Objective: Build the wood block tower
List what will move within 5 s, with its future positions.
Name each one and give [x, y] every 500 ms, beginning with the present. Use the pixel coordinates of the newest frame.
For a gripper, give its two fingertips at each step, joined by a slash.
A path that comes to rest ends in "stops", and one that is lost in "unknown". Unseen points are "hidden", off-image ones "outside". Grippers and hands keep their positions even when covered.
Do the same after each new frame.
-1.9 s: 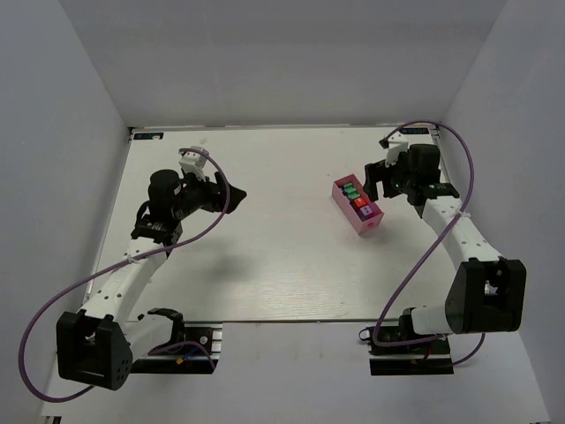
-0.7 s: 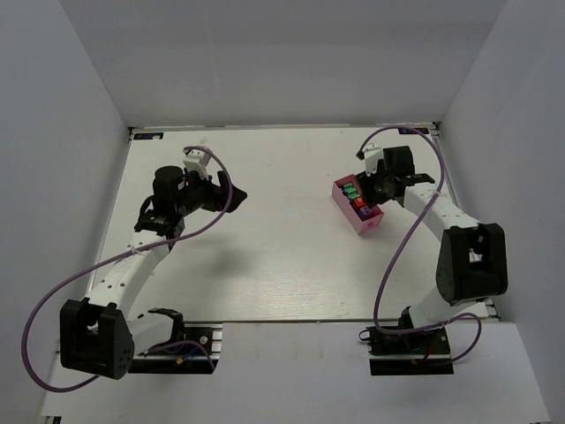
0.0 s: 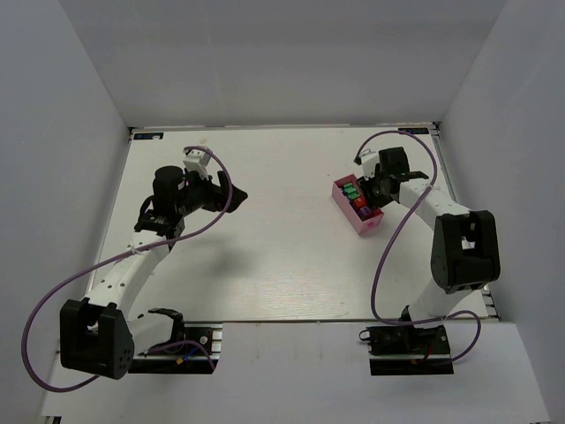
pink box: [358, 204] [356, 204] [351, 194] [336, 209] [330, 214] [324, 218] [317, 219] [306, 220] [306, 220] [312, 220] [315, 221]
green notched block: [350, 191] [348, 192] [340, 182] [325, 197] [317, 203] [310, 207] [303, 208] [292, 208] [289, 204] [296, 203] [300, 203]
red cube: [359, 202] [358, 202] [352, 192] [337, 208] [329, 213] [323, 216] [316, 217] [305, 217] [307, 219] [318, 225] [322, 228]
purple cube: [365, 211] [365, 210] [360, 201] [347, 216] [339, 220] [334, 223] hidden [312, 225] [317, 228] [325, 234] [329, 237]
purple cube: hidden [345, 200] [338, 193] [323, 209] [315, 215] [308, 218] [301, 219] [290, 218] [291, 215] [298, 214] [302, 214]
long dark blue block: [356, 208] [354, 208] [349, 202] [335, 218] [327, 223] [321, 226] [314, 227] [304, 228] [303, 226] [309, 225] [312, 226]
dark blue cube: [343, 191] [341, 193] [331, 186] [315, 203] [307, 209] [301, 213] [294, 213] [282, 214] [283, 208] [291, 207] [295, 206]
olive brown cube: [363, 217] [361, 216] [360, 212] [348, 228] [341, 233] [335, 236] [328, 237] [318, 238] [317, 239] [321, 241] [323, 242]
left gripper: [247, 194]/[231, 211] [253, 198]/[236, 211] [272, 194]/[255, 206] [287, 196]/[273, 209] [299, 200]/[288, 212] [308, 202]/[300, 215] [301, 204]/[292, 216] [288, 206]/[278, 220] [282, 207]/[272, 220] [288, 206]/[279, 219] [291, 205]/[282, 218]
right gripper: [367, 201]/[376, 207] [367, 200]/[376, 206] [361, 191]/[371, 200] [346, 207]/[356, 216] [338, 211]/[349, 220] [329, 214]/[343, 226] [328, 211]/[345, 225] [338, 203]/[356, 216] [333, 210]/[359, 217] [326, 215]/[353, 219] [318, 219]/[346, 221]

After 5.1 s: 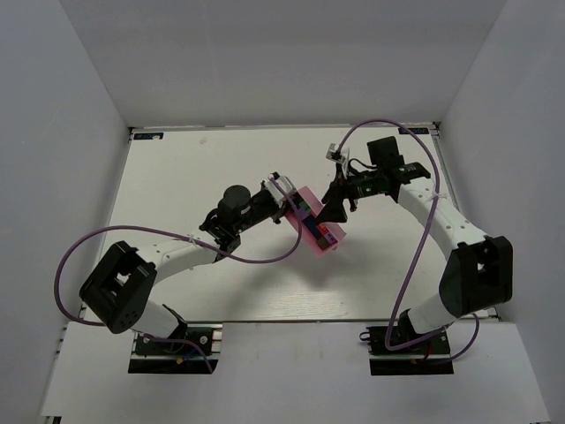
pink box: [315, 221] [314, 223] [315, 222] [315, 221] [319, 220] [329, 216] [342, 210] [358, 204] [356, 206] [359, 200] [378, 178]
green notched block: [300, 203] [301, 205] [302, 203] [304, 202] [307, 202] hidden hidden [322, 223] [318, 222] stops
red cube: [322, 229] [321, 231] [322, 231] [322, 231] [323, 231] hidden hidden [346, 247] stops
purple cube: [329, 238] [328, 241] [328, 240] [328, 239] [328, 239] hidden hidden [348, 226] [333, 231] stops
purple cube: [302, 215] [302, 217] [303, 215] [304, 214] [305, 214] hidden hidden hidden hidden hidden [339, 208]
long dark blue block: [312, 226] [311, 230] [312, 229] [313, 228] [313, 228] hidden hidden hidden [347, 217] [338, 221] [338, 221]
dark blue cube: [295, 207] [296, 208] [297, 207] [298, 205] [303, 204] [312, 203] hidden hidden [329, 215] [326, 220] [326, 220]
olive brown cube: [323, 243] [321, 246] [321, 244] [320, 244] [319, 243] hidden hidden hidden [359, 223] [350, 231] [351, 231]
left gripper: [291, 205]/[282, 218] [292, 206]/[282, 220] [293, 205]/[283, 218] [295, 204]/[285, 217] [299, 200]/[285, 215] [299, 192]/[283, 213] [284, 198]/[269, 223] [262, 212]/[248, 238] [253, 219]/[240, 245] [254, 221]/[241, 247] [257, 222]/[241, 248]
right gripper: [316, 220]/[344, 222] [316, 224]/[343, 224] [317, 225]/[343, 226] [317, 225]/[343, 225] [320, 225]/[344, 225] [327, 220]/[347, 223] [335, 212]/[351, 218] [343, 203]/[356, 213] [338, 207]/[352, 219] [341, 201]/[354, 213] [364, 180]/[375, 187]

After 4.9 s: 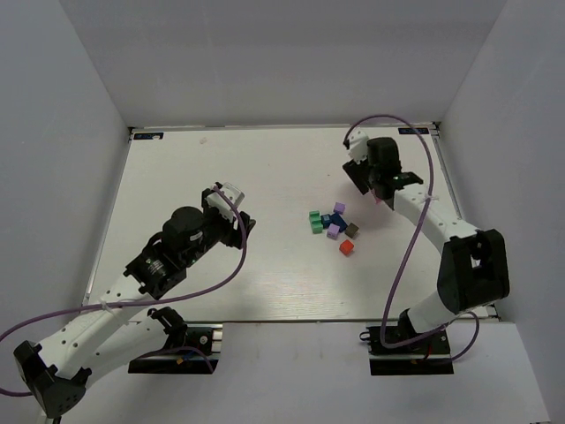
pink box: [373, 181] [385, 173] [376, 181] [374, 185] [376, 186] [381, 188] stops
left gripper: [256, 222]/[241, 247] [258, 224]/[242, 250] [260, 226]/[243, 251] [261, 227]/[244, 252] [262, 228]/[244, 252] [263, 229]/[245, 253] [264, 230]/[249, 253] [274, 228]/[260, 248] [308, 218]/[298, 238] [333, 219]/[326, 237] [334, 220]/[326, 235]
right gripper: [355, 182]/[365, 193] [379, 176]/[394, 175] [374, 176]/[394, 180] [374, 179]/[394, 188] [379, 179]/[396, 191] [381, 180]/[401, 192] [394, 173]/[417, 179] [404, 173]/[428, 177] [391, 194]/[410, 210] [384, 205]/[401, 224] [381, 207]/[399, 227]

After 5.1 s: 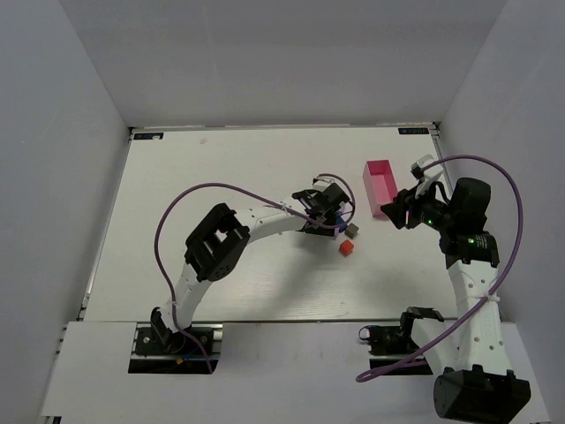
left gripper: [334, 220]/[326, 235] [329, 216]/[321, 231] [324, 216]/[315, 231] [316, 221]/[305, 235] [308, 215]/[287, 233] [304, 222]/[285, 236] [304, 224]/[284, 237] stops

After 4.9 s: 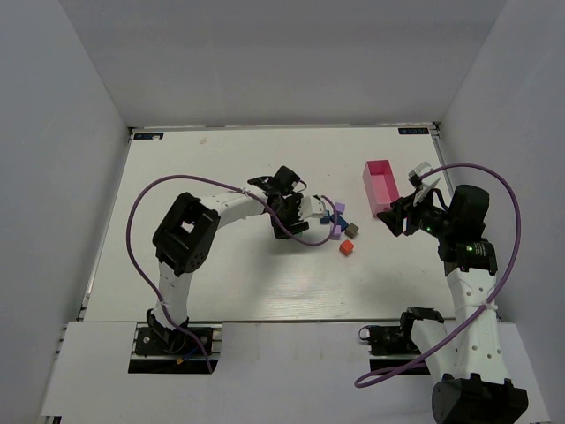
left gripper: [308, 226]/[285, 238] [310, 223]/[283, 237] [295, 206]/[272, 231] [293, 211]/[276, 227] [310, 217]/[296, 231] [314, 224]/[299, 239] stops
right gripper: [377, 215]/[396, 236] [377, 215]/[396, 236] [373, 219]/[395, 238] [368, 222]/[393, 239] stops

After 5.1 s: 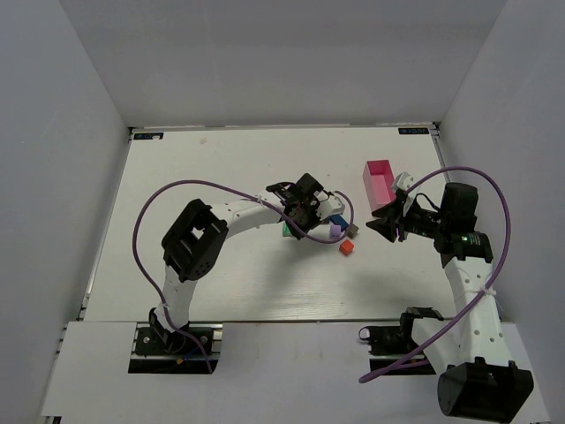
left gripper: [315, 225]/[299, 239] [315, 225]/[299, 239] [293, 226]/[278, 248] [270, 228]/[256, 257] [248, 229]/[236, 259] stops
right gripper: [366, 223]/[393, 242] [366, 223]/[393, 242] [359, 223]/[385, 238] [352, 222]/[377, 233] [337, 213]/[355, 222] [325, 215]/[341, 221] [321, 216]/[336, 221] [320, 216]/[335, 221] [319, 216]/[334, 220] [317, 216]/[331, 220] [309, 228]/[324, 230]

